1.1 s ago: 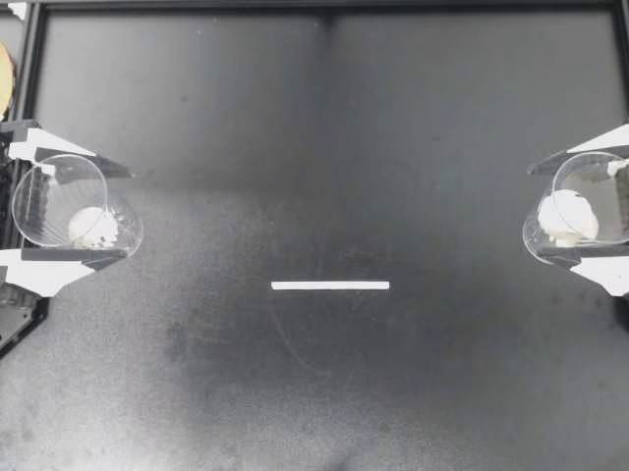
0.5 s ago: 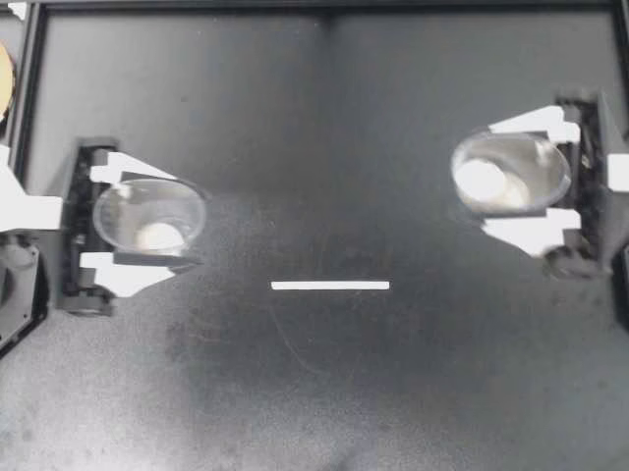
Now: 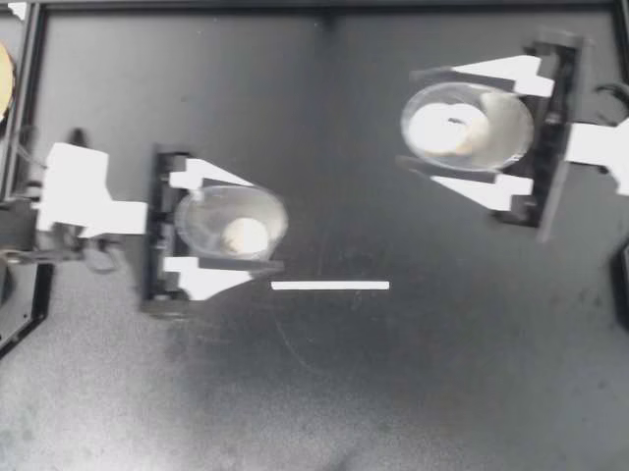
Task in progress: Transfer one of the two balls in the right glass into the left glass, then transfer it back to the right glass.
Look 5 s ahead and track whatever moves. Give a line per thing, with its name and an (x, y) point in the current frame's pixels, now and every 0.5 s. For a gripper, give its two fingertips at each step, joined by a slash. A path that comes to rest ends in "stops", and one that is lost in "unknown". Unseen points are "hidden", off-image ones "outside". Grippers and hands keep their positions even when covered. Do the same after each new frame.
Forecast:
clear plastic glass: (233, 226) (263, 230) (293, 235) (313, 239) (316, 241) (317, 242) (317, 242) (317, 244) (276, 233) (209, 210) (278, 173)
clear plastic glass: (468, 127) (419, 121) (371, 116) (335, 114) (325, 117) (323, 118) (320, 120) (321, 120) (357, 169) (415, 251) (337, 294)
white ping-pong ball: (434, 129) (402, 128) (370, 128) (343, 130) (331, 134) (330, 141) (329, 151) (325, 225) (275, 238) (194, 202) (283, 186)
white ping-pong ball: (465, 129) (420, 116) (375, 103) (343, 93) (334, 90) (331, 95) (327, 103) (331, 131) (360, 173) (404, 264) (338, 307)
white ping-pong ball: (246, 237) (274, 244) (302, 250) (320, 254) (323, 256) (323, 257) (323, 258) (323, 259) (288, 232) (228, 186) (281, 146)
robot's left gripper: (270, 196)/(268, 262) (325, 209)/(323, 276) (334, 209)/(332, 277) (340, 209)/(339, 278) (341, 210)/(339, 279) (342, 211)/(340, 279) (342, 211)/(340, 279) (342, 212)/(340, 280) (304, 221)/(299, 290) (243, 160)/(243, 235) (306, 146)/(303, 201)
robot's right gripper: (400, 160)/(413, 81) (315, 148)/(326, 79) (301, 145)/(313, 88) (291, 146)/(300, 98) (281, 142)/(290, 103) (280, 149)/(290, 112) (277, 147)/(286, 115) (276, 149)/(288, 105) (340, 145)/(361, 72) (378, 285)/(372, 221) (307, 335)/(293, 270)

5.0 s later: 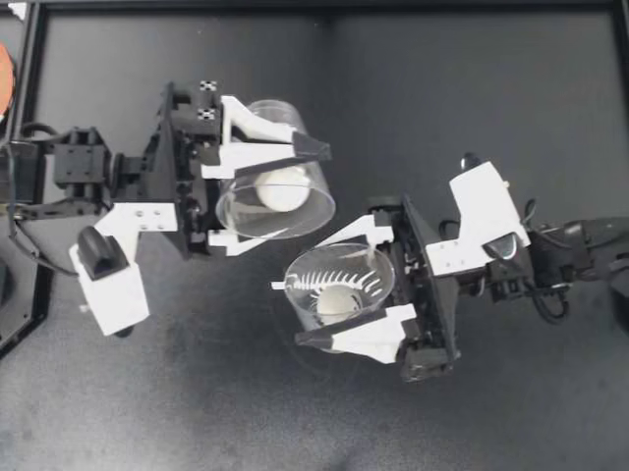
clear plastic glass: (276, 174) (295, 166) (295, 163) (297, 171) (281, 211) (216, 233) (135, 230) (116, 230) stops
clear plastic glass: (338, 293) (327, 302) (325, 302) (322, 302) (330, 305) (370, 296) (435, 273) (473, 260) (493, 257) stops
white ping-pong ball: (282, 186) (298, 183) (296, 183) (300, 211) (315, 273) (354, 300) (413, 281) (450, 267) (467, 264) stops
white ping-pong ball: (338, 306) (331, 313) (329, 314) (326, 314) (337, 317) (378, 307) (439, 284) (474, 273) (490, 270) stops
white ping-pong ball: (280, 146) (290, 138) (292, 134) (297, 167) (285, 201) (228, 228) (156, 244) (140, 245) stops
robot's left gripper: (303, 146)/(300, 202) (324, 149)/(321, 193) (321, 154)/(323, 187) (325, 166)/(327, 195) (325, 151)/(328, 199) (231, 177)/(236, 252) (163, 199)/(162, 265) (149, 198)/(148, 264) stops
robot's right gripper: (310, 335)/(296, 269) (299, 343)/(285, 278) (296, 343)/(282, 278) (293, 343)/(279, 277) (293, 344)/(279, 278) (338, 344)/(325, 281) (405, 303)/(397, 239) (449, 294)/(440, 230) (456, 293)/(447, 230) stops

